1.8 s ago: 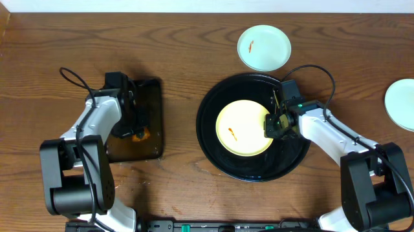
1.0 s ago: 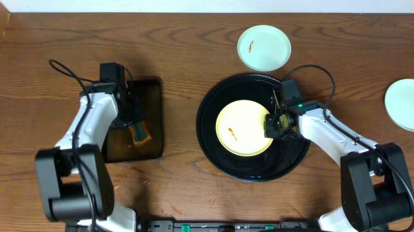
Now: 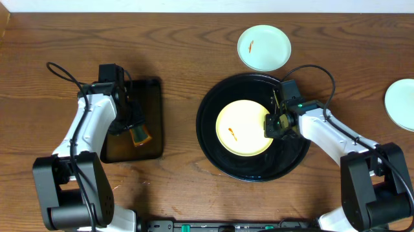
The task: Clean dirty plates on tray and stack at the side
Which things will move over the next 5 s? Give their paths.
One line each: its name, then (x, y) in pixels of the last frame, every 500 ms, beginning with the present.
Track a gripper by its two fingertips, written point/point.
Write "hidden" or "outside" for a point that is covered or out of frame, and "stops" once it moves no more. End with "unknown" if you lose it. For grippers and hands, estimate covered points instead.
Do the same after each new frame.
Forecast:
orange and green sponge: (138, 133) (139, 134) (138, 132) (137, 129) (135, 126) (160, 125) (191, 124) (222, 123) (230, 123) (230, 122) (235, 121)
robot's left gripper: (125, 124)/(141, 125) (129, 128)/(145, 128) (132, 127)/(145, 127) (139, 132)/(140, 132) (133, 123)/(135, 123) (136, 122)/(137, 123) (194, 116)/(195, 117) (225, 122)/(226, 123) (230, 125)/(231, 125) (230, 124)/(232, 124) (235, 124)/(236, 124)
robot's right gripper: (273, 132)/(273, 132) (273, 132)/(273, 132) (273, 132)/(273, 132) (273, 132)/(273, 132) (273, 132)/(273, 132) (273, 132)/(273, 132) (273, 132)/(273, 132) (270, 131)/(276, 130) (269, 117)/(269, 117) (267, 126)/(273, 127) (269, 122)/(269, 122)

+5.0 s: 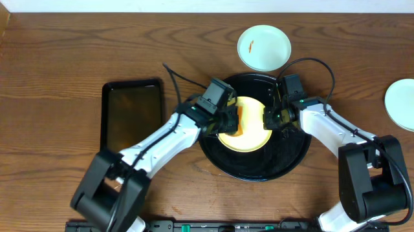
yellow plate: (244, 124) (244, 124) (243, 123) (242, 122) (242, 122) (242, 122) (242, 122) (242, 122) (242, 122) (240, 124) (238, 131)
orange and green sponge: (235, 121) (238, 127) (235, 119) (220, 104) (165, 100) (150, 117) (136, 133) (127, 143) stops
robot's left gripper: (235, 124)/(236, 124) (240, 130)/(241, 131) (219, 114)/(221, 115) (211, 98)/(212, 99) (144, 98)/(145, 98) (123, 125)/(129, 124) (154, 115)/(164, 116) (209, 116)/(215, 119) (217, 121)/(217, 122) stops
robot's right gripper: (269, 122)/(269, 122) (270, 122)/(270, 122) (270, 123)/(270, 123) (270, 124)/(270, 124) (270, 124)/(270, 124) (270, 124)/(270, 124) (269, 123)/(269, 123) (269, 123)/(269, 123) (269, 123)/(269, 123) (261, 128)/(264, 128) (262, 127)/(263, 127)

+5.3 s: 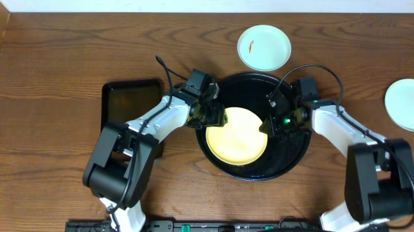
yellow plate: (237, 136) (229, 117) (227, 105) (229, 101) (243, 108) (247, 108) (249, 100) (249, 95) (250, 94) (249, 94) (247, 92)
robot's left gripper: (212, 118)/(226, 125) (185, 100)/(202, 106) (140, 102)/(161, 106) (138, 104)/(158, 107) stops
robot's right gripper: (261, 129)/(261, 129) (264, 110)/(264, 110) (240, 94)/(240, 94) (254, 91)/(254, 91) (271, 98)/(271, 98) (268, 98)/(268, 98) (275, 88)/(275, 88) (272, 88)/(272, 88) stops

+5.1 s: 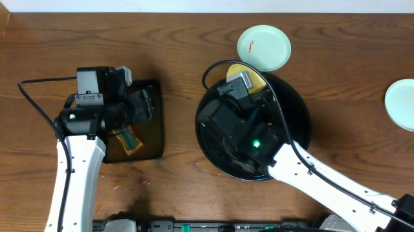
yellow plate: (246, 92) (307, 83) (384, 80) (398, 92) (413, 103) (401, 104) (390, 106) (381, 107) (375, 107) (372, 107) (371, 107)
robot's left gripper: (135, 104)/(156, 107) (135, 104)/(156, 107) (135, 103)/(156, 107) (135, 102)/(156, 106) (135, 102)/(156, 106) (135, 102)/(156, 105) (135, 102)/(156, 106) (135, 102)/(156, 106) (136, 100)/(157, 103) (148, 97)/(169, 103) (148, 97)/(169, 103)
robot's right gripper: (269, 87)/(269, 87) (303, 87)/(303, 87) (411, 105)/(411, 105) outside outside (410, 105)/(412, 108) (371, 109)/(373, 112) (354, 119)/(357, 123) (307, 59)/(315, 61) (273, 59)/(284, 60) (279, 52)/(288, 59)

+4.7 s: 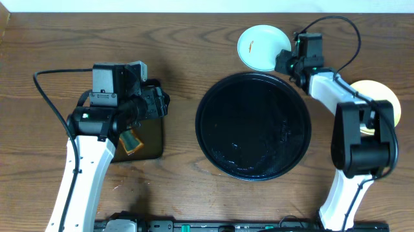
pale green plate with sauce streak: (264, 48) (264, 48) (264, 48) (261, 52) (254, 100) (252, 122) stops
orange and green sponge: (129, 139) (129, 139) (129, 139) (129, 139) (129, 139) (129, 139) (129, 139) (129, 139) (129, 139) (131, 138) (136, 135)
robot's left gripper: (148, 97)/(169, 103) (148, 97)/(169, 103) (148, 97)/(169, 103) (148, 97)/(169, 103) (148, 97)/(169, 103) (148, 97)/(169, 103) (142, 104)/(164, 110) (134, 109)/(156, 114) (126, 122)/(147, 123) (120, 135)/(131, 133) (129, 126)/(144, 126)
robot's right gripper: (278, 56)/(289, 60) (280, 54)/(287, 60) (286, 60)/(286, 60) (290, 52)/(290, 52) (281, 109)/(281, 109) (272, 131)/(283, 134) (280, 114)/(287, 115) (280, 118)/(280, 118) stops

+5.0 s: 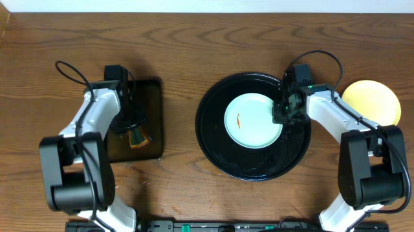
orange and green sponge: (136, 135) (138, 139) (139, 139) (138, 139) (138, 124) (136, 124) (194, 118) (242, 115) (248, 122) (236, 117) (233, 107)
robot's left gripper: (129, 126)/(144, 126) (137, 139)/(142, 139) (130, 135)/(147, 134) (136, 132)/(137, 132) (135, 115)/(137, 115) (135, 116)/(136, 116) (193, 97)/(194, 98) (247, 110)/(248, 110) (243, 116)/(244, 116) (227, 110)/(228, 111) (220, 101)/(221, 102)

